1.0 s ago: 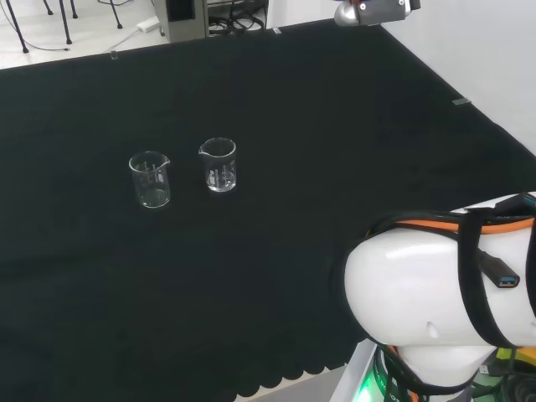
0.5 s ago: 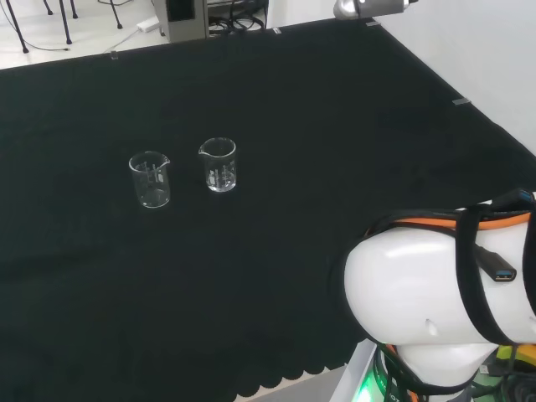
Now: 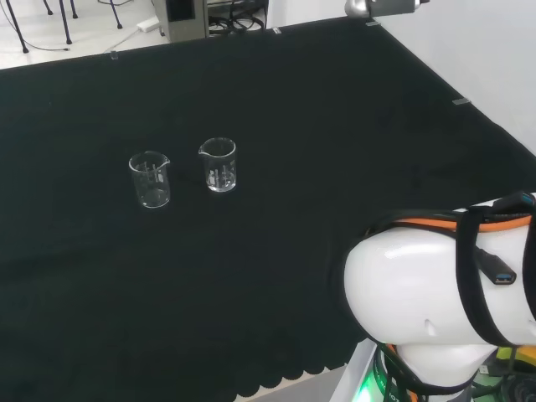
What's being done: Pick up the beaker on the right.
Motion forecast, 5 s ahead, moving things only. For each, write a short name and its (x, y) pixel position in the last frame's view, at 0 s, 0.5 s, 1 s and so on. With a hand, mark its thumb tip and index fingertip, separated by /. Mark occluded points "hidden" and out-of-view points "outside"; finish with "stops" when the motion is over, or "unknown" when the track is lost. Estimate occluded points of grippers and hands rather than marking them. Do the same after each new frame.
white and black robot hand: outside (282, 12)/(291, 0) (253, 47)/(261, 0) (247, 74)/(254, 23) (248, 102)/(251, 58) (244, 119)/(245, 75) (238, 134)/(237, 90) (229, 154)/(224, 111) (227, 155)/(224, 112) (226, 158)/(224, 116) (225, 162)/(223, 124)

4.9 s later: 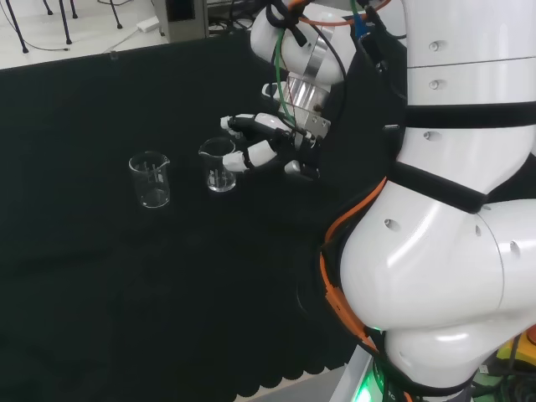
glass beaker with clear liquid: (219, 165) (219, 165) (219, 165) (219, 165) (217, 166) (215, 167) (214, 168) (217, 169) (223, 169) (227, 154) (228, 140)
white and black robot hand: (227, 162)/(224, 123) (219, 165)/(216, 126) (218, 169)/(214, 130) (216, 169)/(212, 133) (213, 170)/(210, 138) (211, 171)/(208, 143) (207, 173)/(205, 147) (203, 175)/(202, 152) (200, 173)/(204, 156) (200, 158)/(206, 141) (201, 146)/(206, 126)

